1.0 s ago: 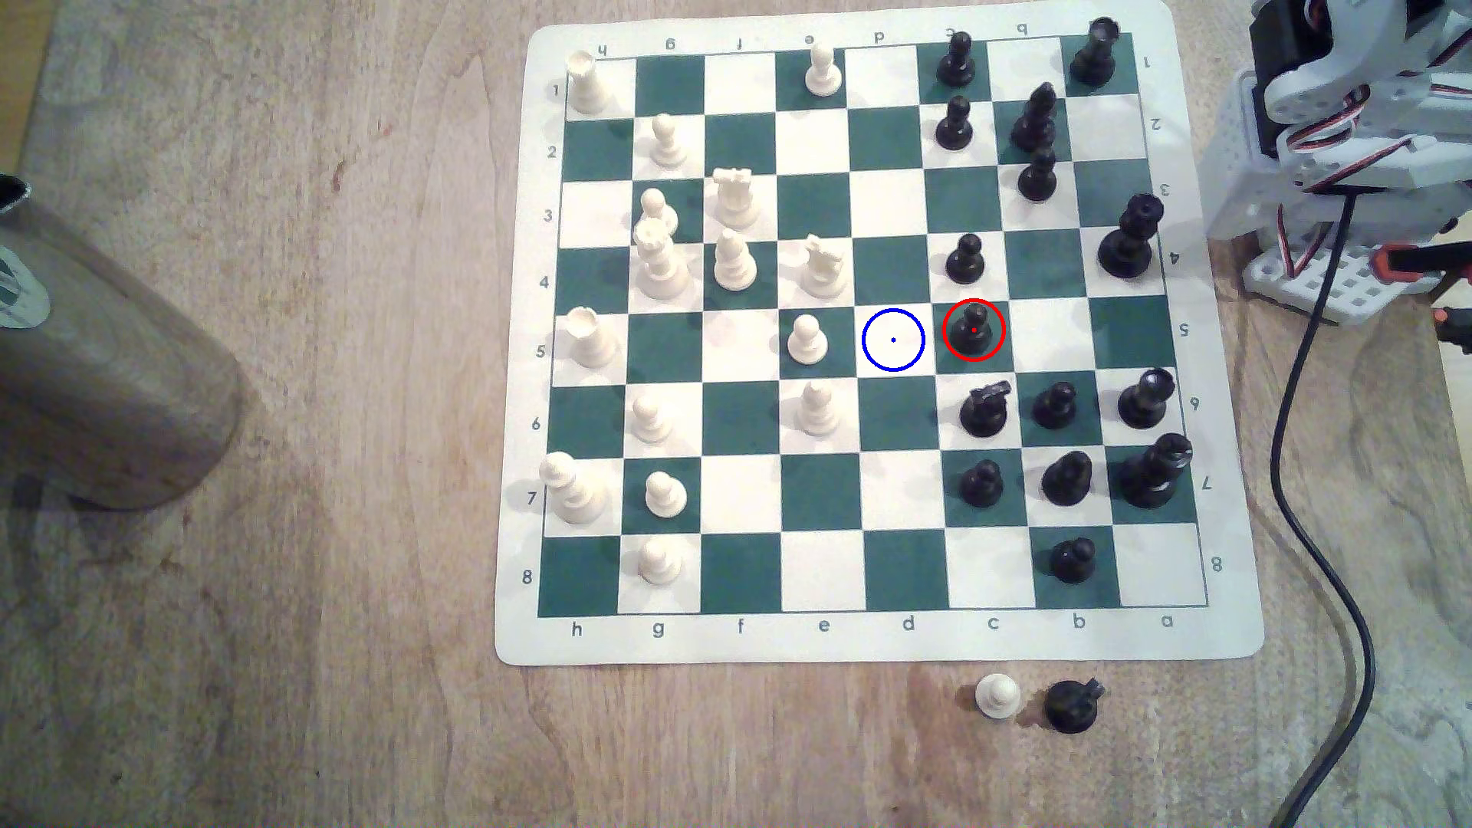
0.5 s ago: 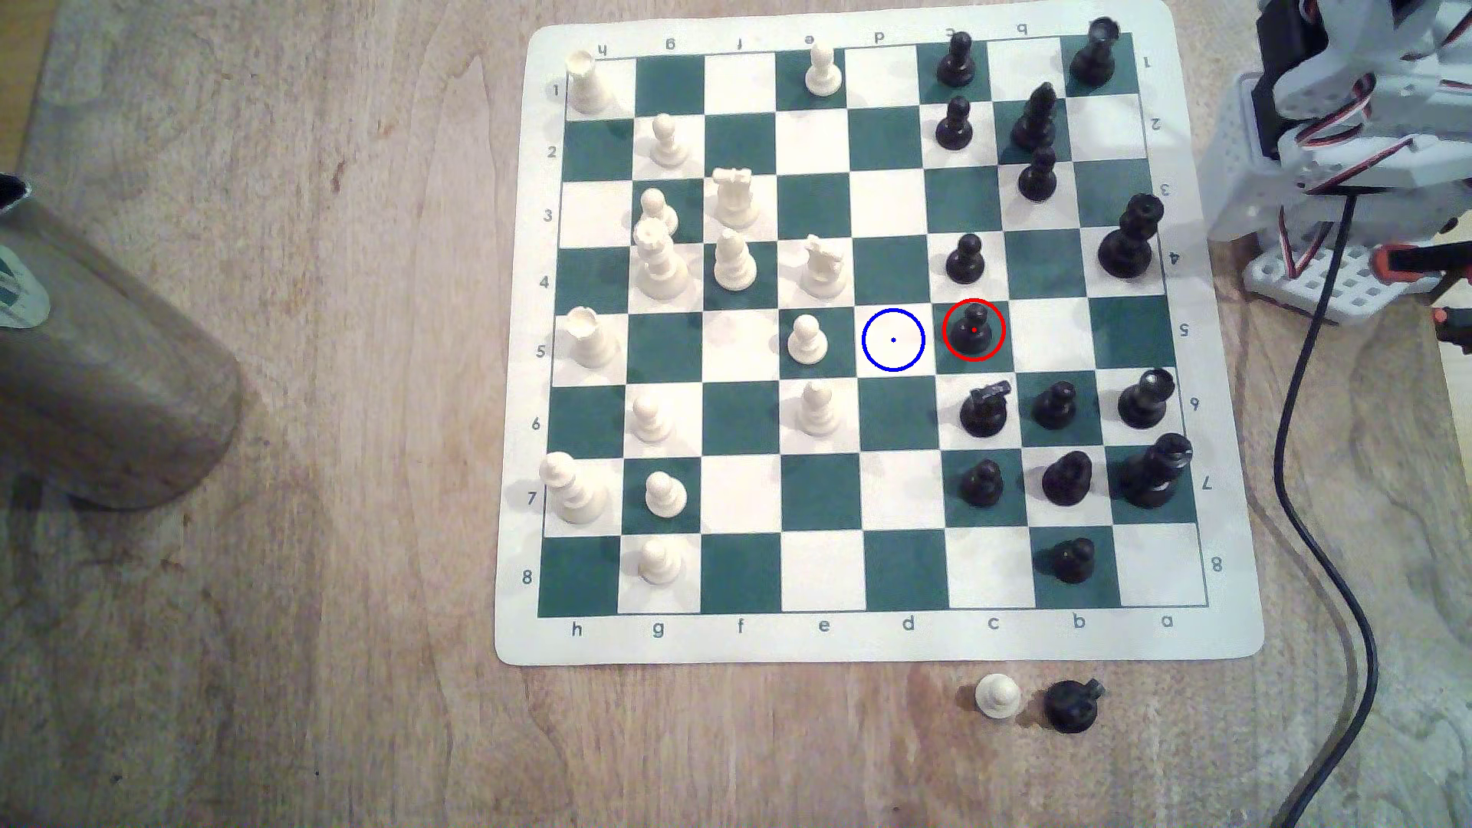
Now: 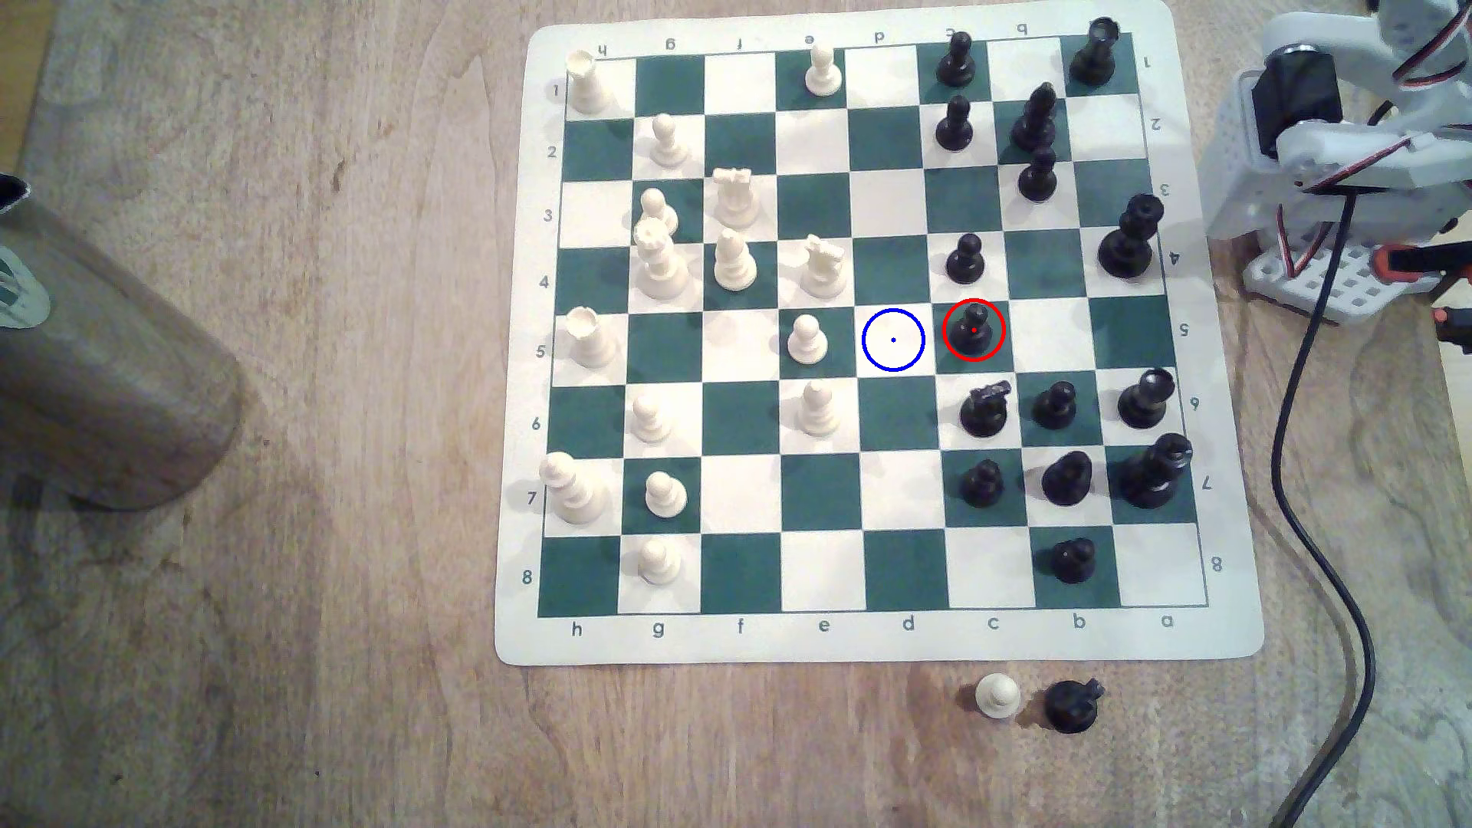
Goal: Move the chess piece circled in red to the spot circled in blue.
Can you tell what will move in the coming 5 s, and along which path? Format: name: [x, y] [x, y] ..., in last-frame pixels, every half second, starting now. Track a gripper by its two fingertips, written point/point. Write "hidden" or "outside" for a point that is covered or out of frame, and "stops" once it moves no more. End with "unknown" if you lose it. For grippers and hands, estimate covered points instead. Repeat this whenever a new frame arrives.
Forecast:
gripper: outside outside [994, 143]/[1005, 179] [993, 239]/[1004, 272] [989, 282]/[998, 311] [976, 312]/[985, 343] [967, 312]/[975, 343] [951, 322]/[957, 350] [956, 322]/[962, 348] [955, 324]/[958, 335] [963, 299]/[966, 311]

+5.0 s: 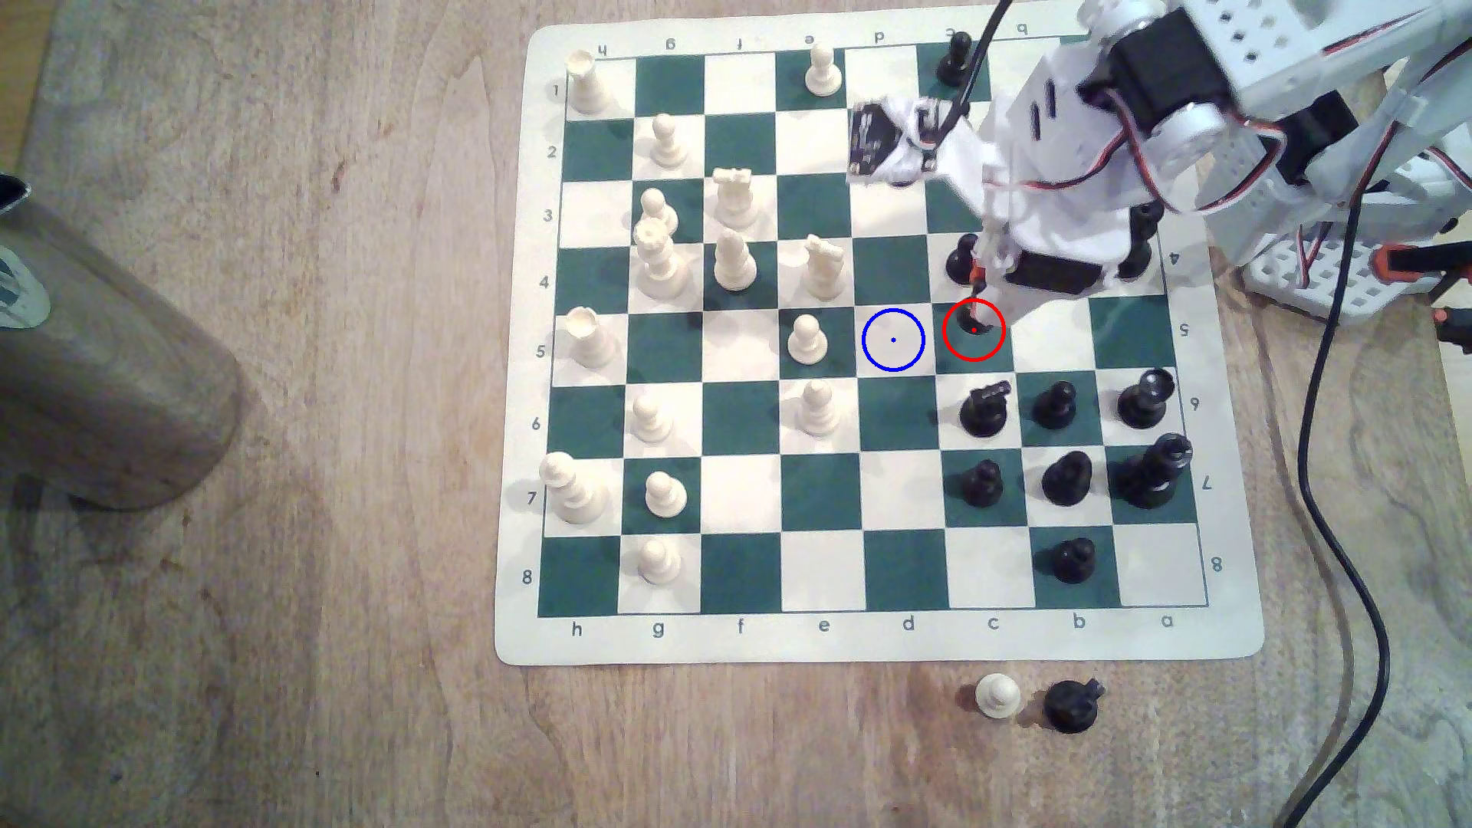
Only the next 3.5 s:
black pawn: [978, 308] [911, 304] [895, 329] stops
gripper: [963, 299]/[966, 311] [896, 289]/[898, 301] [880, 318]/[882, 329] [885, 327]/[887, 338] [884, 331]/[885, 343] [878, 327]/[880, 339] [875, 329]/[880, 357] [888, 315]/[896, 356]

